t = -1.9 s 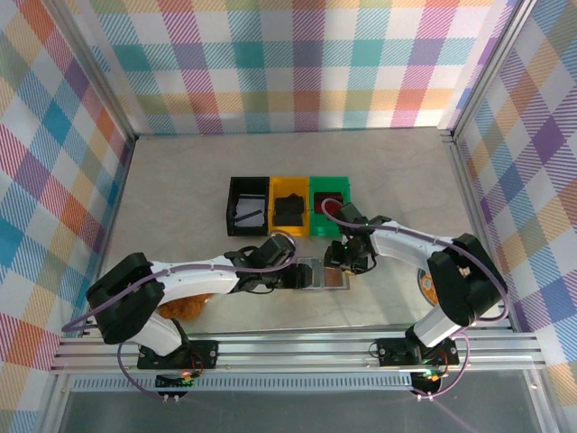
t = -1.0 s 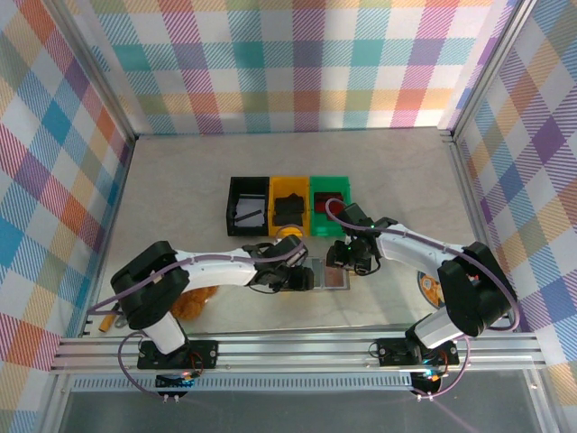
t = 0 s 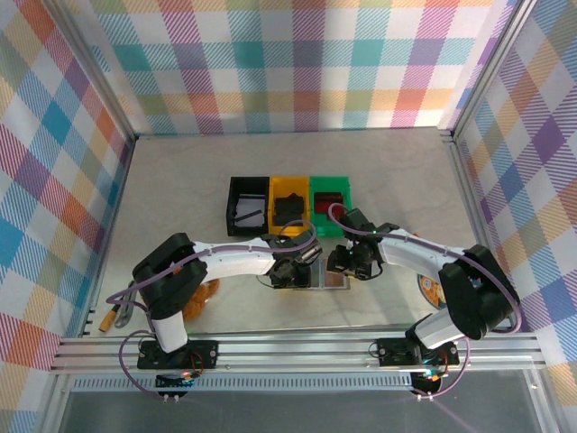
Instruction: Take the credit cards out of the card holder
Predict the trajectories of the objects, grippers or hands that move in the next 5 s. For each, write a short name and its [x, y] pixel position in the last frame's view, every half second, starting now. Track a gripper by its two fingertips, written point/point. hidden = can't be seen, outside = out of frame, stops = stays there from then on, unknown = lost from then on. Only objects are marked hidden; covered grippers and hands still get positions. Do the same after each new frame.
robot's right gripper: [332, 270]/[346, 274] [332, 270]/[345, 274] [330, 268]/[342, 271] [335, 269]/[348, 272] [332, 269]/[343, 273] [335, 271]/[346, 274] [334, 272]/[343, 274] [333, 272]/[340, 275] [329, 268]/[335, 269] [330, 267]/[340, 270] [333, 266]/[345, 269]

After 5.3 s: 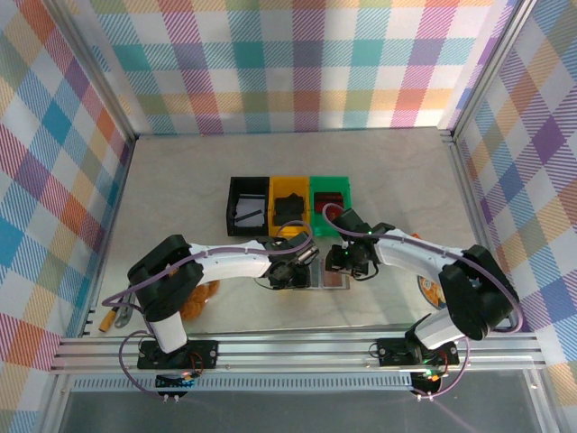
red credit card: [333, 273] [333, 273] [333, 273] [333, 273] [333, 273] [332, 273] [331, 273] [328, 271] [323, 271] stops
robot's right gripper: [330, 269]/[342, 271] [331, 269]/[343, 272] [331, 269]/[342, 272] [331, 269]/[342, 271] [331, 269]/[343, 271] [332, 270]/[344, 271] [332, 271]/[340, 272] [331, 267]/[337, 268] [321, 266]/[327, 268] stops

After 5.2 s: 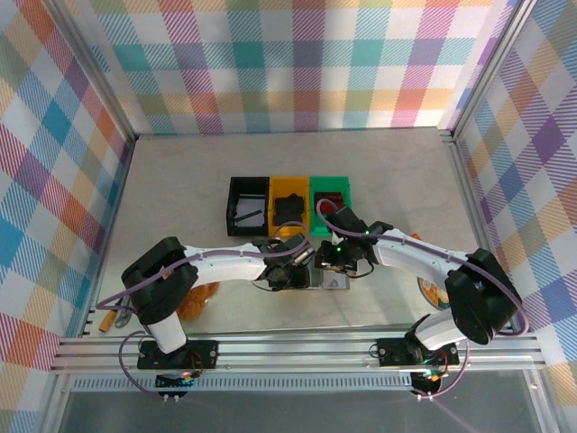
robot's left gripper: [286, 283]/[301, 282] [285, 282]/[301, 281] [273, 280]/[289, 278] [269, 280]/[285, 278] [278, 276]/[294, 274] [280, 280]/[296, 279] stops

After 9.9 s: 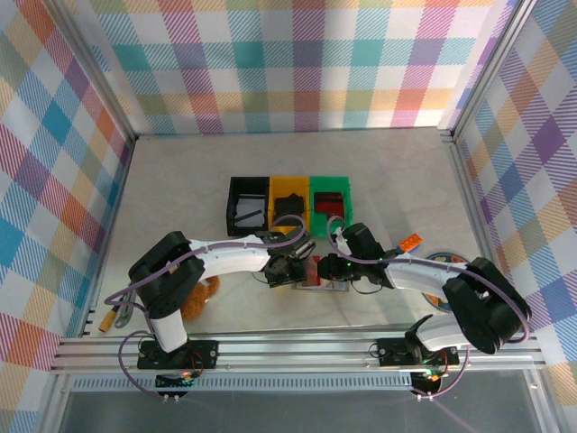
red credit card: [311, 271] [310, 271] [311, 270] [319, 269] [335, 259] [347, 237] [344, 222] [335, 217] [325, 206] hidden hidden
robot's left gripper: [282, 285]/[298, 282] [282, 285]/[298, 282] [282, 285]/[298, 282] [282, 285]/[299, 282] [282, 285]/[299, 282] [284, 281]/[303, 278] [278, 257]/[300, 257] [249, 241]/[282, 243] [226, 228]/[262, 235] [221, 231]/[256, 238] [218, 237]/[254, 244]
robot's right gripper: [316, 272]/[319, 272] [316, 272]/[318, 272] [318, 272]/[318, 272] [325, 270]/[326, 270] [341, 264]/[342, 264] [353, 233]/[354, 233] [355, 222]/[355, 223] [344, 220]/[344, 220] [333, 206]/[333, 207] stops

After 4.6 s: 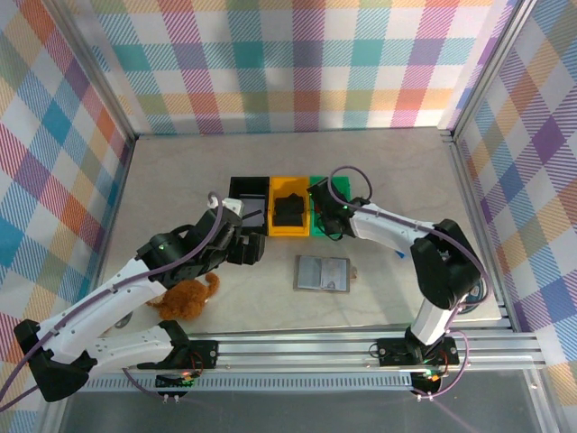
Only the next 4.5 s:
robot's left gripper: [220, 232]/[256, 240] [218, 236]/[254, 243] [217, 235]/[253, 242] [217, 235]/[252, 242] [217, 235]/[252, 241] [226, 242]/[259, 248] [257, 261]/[287, 260] [276, 270]/[306, 268] [291, 275]/[321, 271] [296, 277]/[323, 273]
robot's right gripper: [330, 211]/[330, 212] [329, 209]/[329, 210] [327, 213]/[328, 214] [324, 205]/[326, 216] [310, 182]/[320, 201] [309, 170]/[334, 191] [328, 247]/[358, 256] [334, 263]/[362, 271] [333, 272]/[357, 279] [337, 276]/[356, 282]

